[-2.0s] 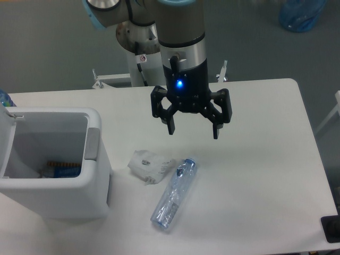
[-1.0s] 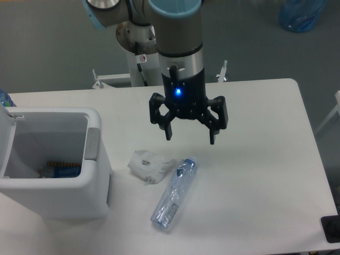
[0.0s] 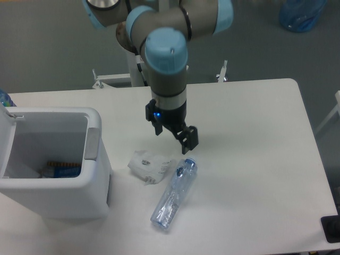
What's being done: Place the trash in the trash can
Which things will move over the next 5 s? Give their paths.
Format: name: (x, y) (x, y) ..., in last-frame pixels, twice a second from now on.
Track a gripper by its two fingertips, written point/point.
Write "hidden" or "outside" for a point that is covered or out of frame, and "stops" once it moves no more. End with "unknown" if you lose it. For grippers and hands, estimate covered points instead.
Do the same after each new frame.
crumpled white plastic wrapper: (150, 166) (150, 166) (150, 166) (149, 167) (142, 173) (146, 163) (158, 152) (147, 142) (98, 134) (58, 141) (66, 169)
gripper: (186, 150)/(162, 133) (171, 159)/(153, 138) (162, 167)/(146, 146) (160, 167)/(150, 155) (155, 161)/(155, 161) (159, 154)/(159, 154) (178, 137)/(178, 137) (170, 129)/(170, 129) (116, 119)/(116, 119) (74, 124)/(71, 122) (88, 132)/(54, 108)

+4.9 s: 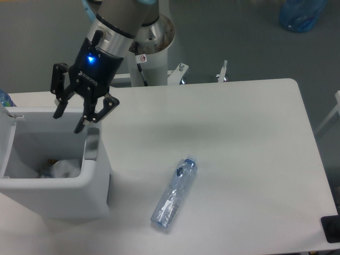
gripper: (87, 132)/(52, 108) (127, 150)/(87, 130) (189, 185)/(150, 173) (205, 206)/(171, 194) (203, 219)/(172, 207) (186, 223)/(158, 210) (181, 222)/(153, 208) (179, 223)/(153, 210) (179, 223)/(154, 211) (178, 222)/(155, 211) (176, 222)/(157, 212)

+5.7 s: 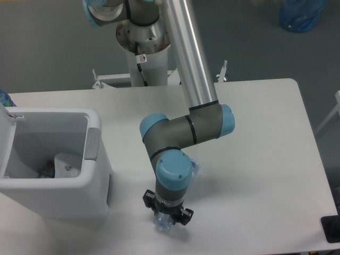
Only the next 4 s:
crumpled white plastic wrapper: (67, 167) (67, 167) (67, 167) (67, 167) (67, 167) (67, 167) (67, 167) hidden (61, 167)
clear plastic bottle: (177, 194) (183, 195) (200, 205) (218, 196) (169, 170) (103, 161) (57, 158) (55, 159) (64, 167)
gripper: (176, 223)/(158, 213) (177, 223)/(161, 214) (205, 233)/(184, 224) (227, 224)/(198, 216) (176, 198)/(145, 188) (108, 185)/(76, 173) (52, 183)/(21, 169) (48, 183)/(0, 158) (71, 182)/(20, 161)

